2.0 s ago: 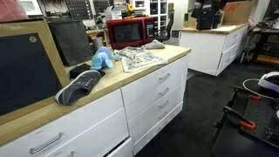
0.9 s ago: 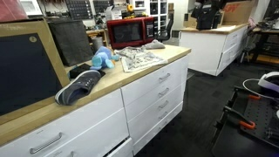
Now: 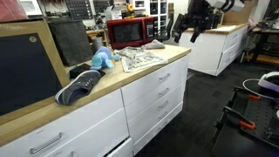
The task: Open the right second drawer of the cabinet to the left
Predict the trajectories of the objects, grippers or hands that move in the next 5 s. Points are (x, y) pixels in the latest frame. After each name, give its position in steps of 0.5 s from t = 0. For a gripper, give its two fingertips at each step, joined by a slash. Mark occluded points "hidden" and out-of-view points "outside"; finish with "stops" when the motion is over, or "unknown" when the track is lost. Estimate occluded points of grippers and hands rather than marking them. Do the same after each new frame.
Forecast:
gripper: (191, 41)/(177, 41) (186, 58)/(172, 60) (182, 66)/(168, 69) (180, 67)/(166, 70) (180, 73)/(165, 72) (177, 79)/(165, 75) (173, 86)/(163, 80) (170, 87)/(161, 80) (173, 87)/(163, 81) (179, 88)/(169, 83) (181, 95)/(170, 90)

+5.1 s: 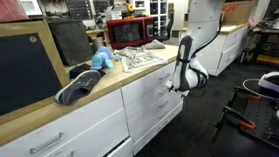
gripper: (181, 96)/(170, 91) (178, 98)/(168, 93) (177, 98)/(167, 92) (174, 97)/(165, 91) (173, 97)/(164, 91) (173, 97)/(164, 91) (170, 100)/(162, 93) (170, 101)/(163, 93) (174, 98)/(167, 91) (177, 99)/(169, 92) (178, 99)/(170, 92)

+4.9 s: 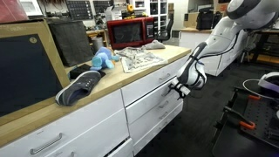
white drawer with metal handle: (159, 95) (160, 96) (161, 97) (161, 97) (161, 97) (161, 97) (161, 97) (161, 97) (161, 97) (162, 98) (163, 99)
gripper: (178, 99)/(170, 92) (180, 100)/(171, 93) (186, 102)/(176, 95) (185, 98)/(177, 90) (185, 95)/(177, 87) (183, 92)/(176, 84) (180, 90)/(173, 82) (174, 93)/(167, 85) (175, 98)/(168, 90) (180, 97)/(171, 91) (184, 98)/(174, 92)

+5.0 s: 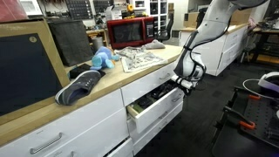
white drawer with metal handle: (163, 99) (166, 101) (168, 103) (171, 105) (173, 106) stops
gripper: (184, 98)/(174, 92) (190, 99)/(179, 94) (196, 100)/(185, 96) (203, 101)/(190, 98) (207, 101)/(193, 98) (204, 96)/(191, 93) (203, 90)/(189, 88) (190, 83)/(177, 80) (185, 73)/(174, 72) (189, 69)/(179, 68) (190, 72)/(180, 72)

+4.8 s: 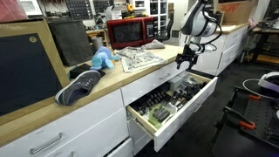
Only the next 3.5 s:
gripper: (189, 70)/(179, 69) (195, 77)/(185, 79) (196, 73)/(188, 76) (195, 62)/(189, 64) (196, 52)/(190, 53) (196, 42)/(190, 41) (202, 35)/(197, 33) (210, 32)/(206, 29)

